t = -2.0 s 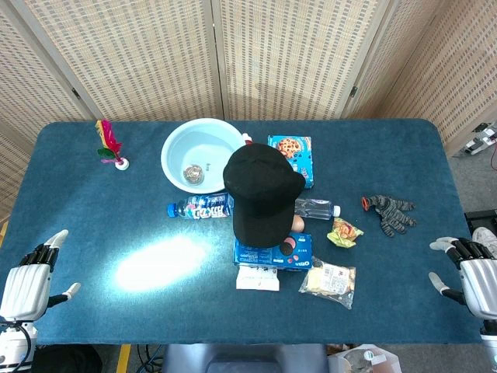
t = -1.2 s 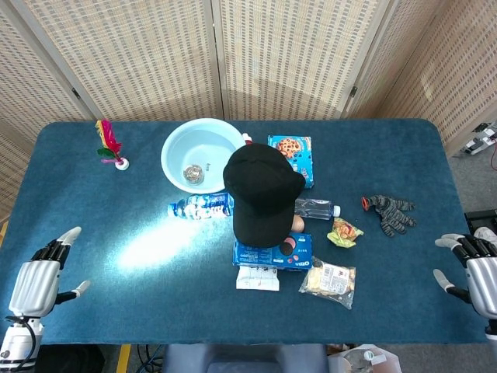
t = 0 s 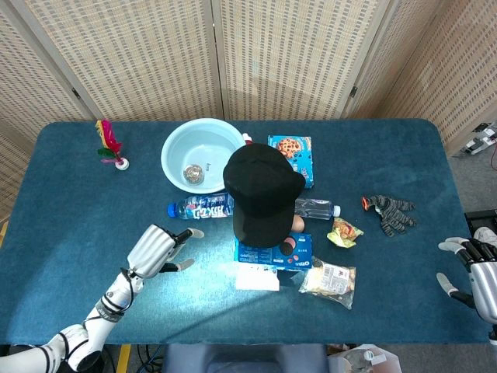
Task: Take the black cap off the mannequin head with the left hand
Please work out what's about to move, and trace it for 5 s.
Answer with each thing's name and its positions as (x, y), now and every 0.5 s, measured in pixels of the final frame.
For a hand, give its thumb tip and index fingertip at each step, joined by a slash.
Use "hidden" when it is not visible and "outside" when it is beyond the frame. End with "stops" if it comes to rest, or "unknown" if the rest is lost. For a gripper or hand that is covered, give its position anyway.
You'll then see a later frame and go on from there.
black baseball cap: (262, 193) (262, 193) (262, 193) (262, 193) (262, 193) (264, 191) (263, 185) (260, 183) (258, 188) (258, 191) (258, 192)
left robot hand: (193, 261)/(203, 235) (211, 254)/(220, 230) (224, 249)/(230, 227) (233, 245)/(236, 228) (241, 245)/(241, 228) (244, 243)/(243, 226) (240, 234)/(239, 214) (228, 224)/(229, 201) (219, 218)/(221, 196) (220, 222)/(223, 204) (221, 224)/(223, 210)
right robot hand: (439, 275)/(440, 246) (442, 276)/(444, 247) (445, 277)/(447, 248) (447, 277)/(449, 249) (450, 279)/(452, 250) (450, 279)/(453, 250) (449, 278)/(452, 250) (448, 278)/(451, 249) (447, 277)/(449, 249) stops

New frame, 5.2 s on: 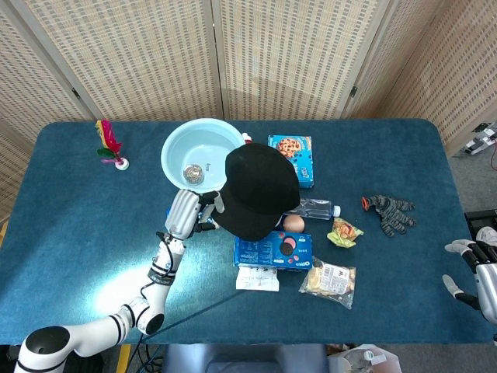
black baseball cap: (257, 192) (256, 192) (252, 189) (252, 177) (247, 149) (208, 129) (147, 137) (106, 169) (109, 194) (119, 198) (117, 206)
blue-labelled drink bottle: (203, 213) (203, 218) (204, 225) (204, 229) stops
left robot hand: (221, 224)/(221, 211) (220, 224)/(219, 214) (214, 218)/(213, 208) (218, 206)/(215, 197) (223, 183)/(217, 175) (190, 165)/(182, 158) (133, 175)/(123, 169) (93, 207)/(85, 201) (100, 229)/(94, 223) (115, 233)/(112, 226) (109, 244)/(106, 234)

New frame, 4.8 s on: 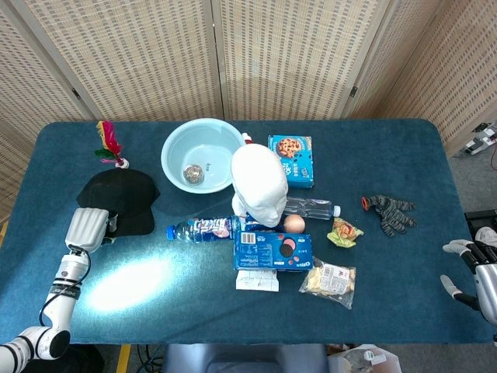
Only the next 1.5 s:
black baseball cap: (119, 202) (114, 212) stops
left robot hand: (115, 237)/(112, 230) (99, 255)/(97, 241) (97, 254)/(92, 208) (88, 264)/(78, 210)
right robot hand: (442, 277)/(443, 248) (441, 276)/(443, 247) (444, 278)/(446, 248) (434, 280)/(433, 251)

